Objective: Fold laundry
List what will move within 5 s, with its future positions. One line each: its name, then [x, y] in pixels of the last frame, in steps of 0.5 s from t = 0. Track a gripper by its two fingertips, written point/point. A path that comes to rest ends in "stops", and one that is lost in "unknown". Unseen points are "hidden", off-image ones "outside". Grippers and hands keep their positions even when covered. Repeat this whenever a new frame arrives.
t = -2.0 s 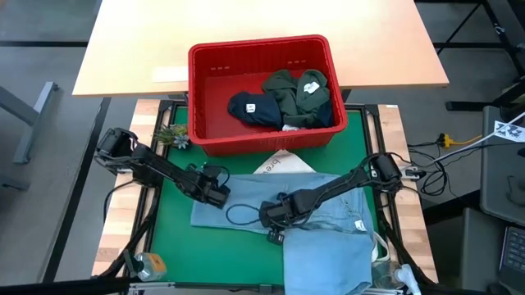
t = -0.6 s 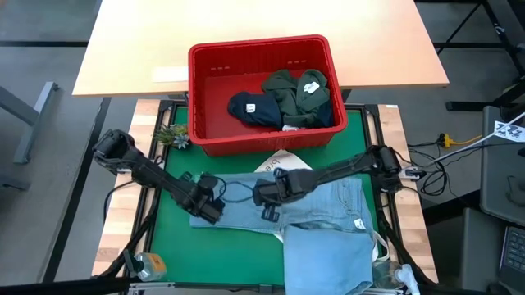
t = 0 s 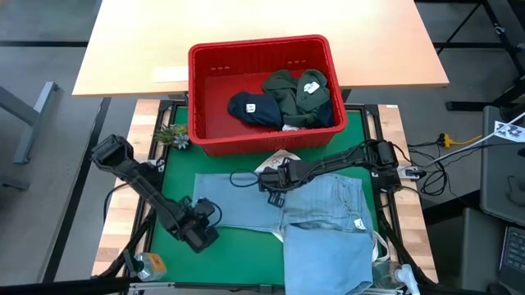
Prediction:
robot's left gripper: [206, 220]/[206, 220] [203, 218]/[203, 218] [191, 205]/[191, 205] [185, 197]/[190, 201] [193, 198]/[201, 203] [193, 200]/[201, 204] [198, 205]/[200, 205] [191, 203]/[191, 203] [191, 201]/[191, 201] [219, 187]/[219, 187] [269, 176]/[269, 176]
robot's right gripper: [279, 183]/[279, 183] [281, 184]/[281, 183] [307, 187]/[307, 187] [330, 197]/[330, 197] [336, 209]/[336, 209] [335, 209]/[336, 209] [334, 210]/[334, 210] [334, 211]/[334, 211] [333, 212]/[333, 211] stops

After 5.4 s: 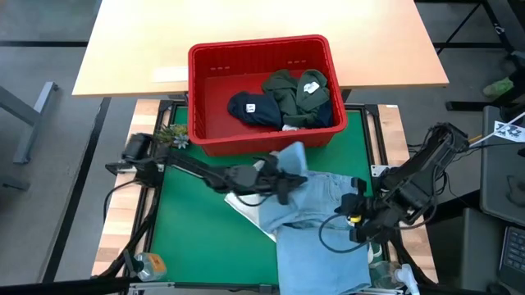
robot's left gripper: [308, 179]/[308, 179] [337, 186]/[337, 186] [344, 188]/[344, 188] [343, 186]/[343, 186] [342, 190]/[342, 190] [345, 186]/[345, 186] [339, 189]/[339, 190] [341, 188]/[344, 195] [314, 186]/[315, 193] [300, 199]/[300, 205] [301, 199]/[301, 205]
robot's right gripper: [335, 211]/[335, 211] [343, 199]/[343, 198] [343, 198]/[343, 198] [342, 197]/[342, 197] [342, 196]/[342, 196] [339, 189]/[339, 189] [339, 187]/[339, 187] [339, 187]/[339, 187] [338, 192]/[340, 184] [352, 179]/[359, 170] [346, 185]/[355, 180]

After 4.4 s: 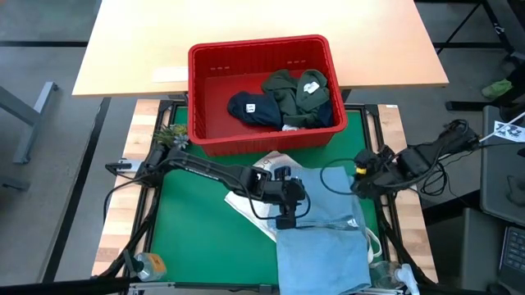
robot's left gripper: [300, 198]/[301, 204] [300, 199]/[301, 205] [300, 199]/[301, 205] [300, 202]/[300, 208] [299, 203]/[300, 209] [299, 203]/[300, 209] [299, 205]/[299, 212] [297, 212]/[298, 218] [280, 212]/[281, 217] [280, 212]/[281, 217] [298, 210]/[298, 214]
robot's right gripper: [353, 176]/[360, 167] [349, 186]/[357, 180] [341, 185]/[349, 180] [341, 192]/[350, 187] [343, 192]/[346, 190] [349, 190]/[349, 190] [362, 186]/[362, 186] [355, 190]/[358, 187] [360, 194]/[366, 190] [344, 197]/[348, 192] [339, 206]/[342, 201]

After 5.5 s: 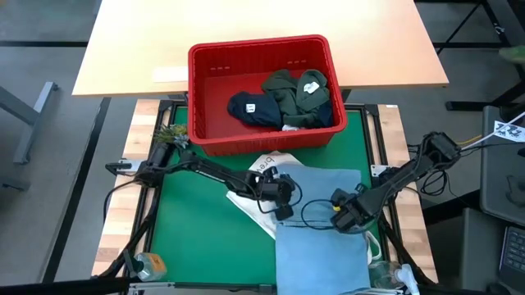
light blue jeans: [320, 230] [320, 230] [320, 230] [319, 229] [316, 225] [316, 225] [316, 225] [315, 226] [311, 232] stops
robot's left gripper: [289, 191]/[291, 196] [292, 193]/[294, 197] [291, 178]/[293, 181] [287, 173]/[289, 176] [281, 165]/[283, 169] [282, 180]/[284, 184] [285, 206]/[286, 211] [281, 210]/[282, 215] [275, 217]/[275, 221] [272, 215]/[273, 220] [273, 220]/[274, 224]
robot's right gripper: [346, 212]/[350, 207] [341, 209]/[345, 204] [305, 214]/[308, 207] [303, 219]/[306, 213] [295, 209]/[297, 203] [305, 216]/[307, 209] [328, 211]/[332, 205] [341, 212]/[344, 206] [334, 221]/[336, 215] [329, 220]/[331, 214] [339, 252]/[339, 244]

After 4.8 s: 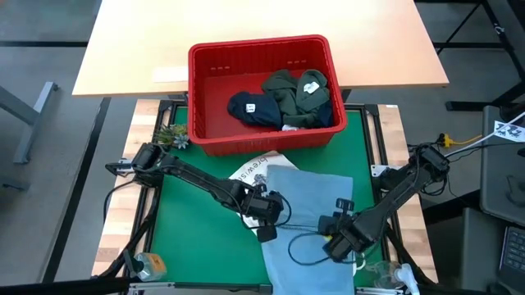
light blue jeans: [309, 234] [309, 234] [309, 234] [309, 234] [309, 232] [308, 227] [307, 222] [306, 217] [303, 214] stops
white printed tote bag: [285, 208] [285, 208] [285, 208] [285, 208] [285, 207] [284, 203] [282, 199] [281, 195] [280, 193] stops
robot's left gripper: [274, 215]/[275, 220] [272, 223]/[273, 228] [272, 223]/[273, 228] [273, 221]/[274, 226] [273, 221]/[274, 226] [273, 221]/[274, 226] [273, 221]/[274, 226] [275, 231]/[275, 236] [269, 242]/[269, 251] [262, 255]/[257, 267] [265, 259]/[259, 269]
robot's right gripper: [333, 232]/[334, 224] [345, 264]/[345, 255] [349, 269]/[349, 256] [352, 289]/[349, 269] outside/[348, 280] outside/[343, 279] [347, 280]/[341, 263] [342, 267]/[339, 257] [335, 258]/[335, 255] [333, 256]/[333, 253] [332, 256]/[331, 252]

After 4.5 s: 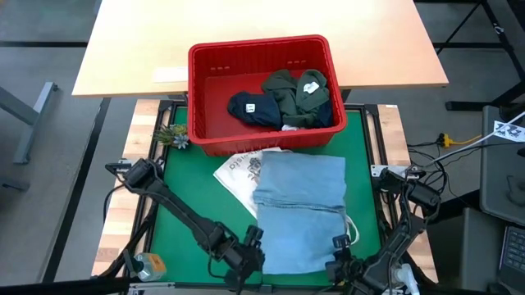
light blue jeans: [301, 212] [301, 212] [300, 212] [301, 212] [300, 216] [299, 212] [298, 197] [300, 187] [300, 185] [301, 182] [302, 180]
robot's left gripper: [262, 255]/[257, 267] [265, 259]/[259, 269] [268, 259]/[263, 269] [265, 265]/[264, 267] [266, 265]/[266, 266] [270, 250]/[270, 251] [261, 212]/[261, 213] [263, 181]/[263, 182] [265, 163]/[265, 164] [263, 157]/[264, 160] [262, 152]/[265, 158]
robot's right gripper: [333, 256]/[333, 253] [332, 256]/[331, 252] [332, 256]/[332, 252] [335, 258]/[335, 255] [341, 265]/[340, 262] [339, 248]/[338, 244] [333, 215]/[333, 212] [332, 189]/[333, 187] [338, 177]/[339, 175] [335, 166]/[337, 164] [334, 163]/[337, 158]

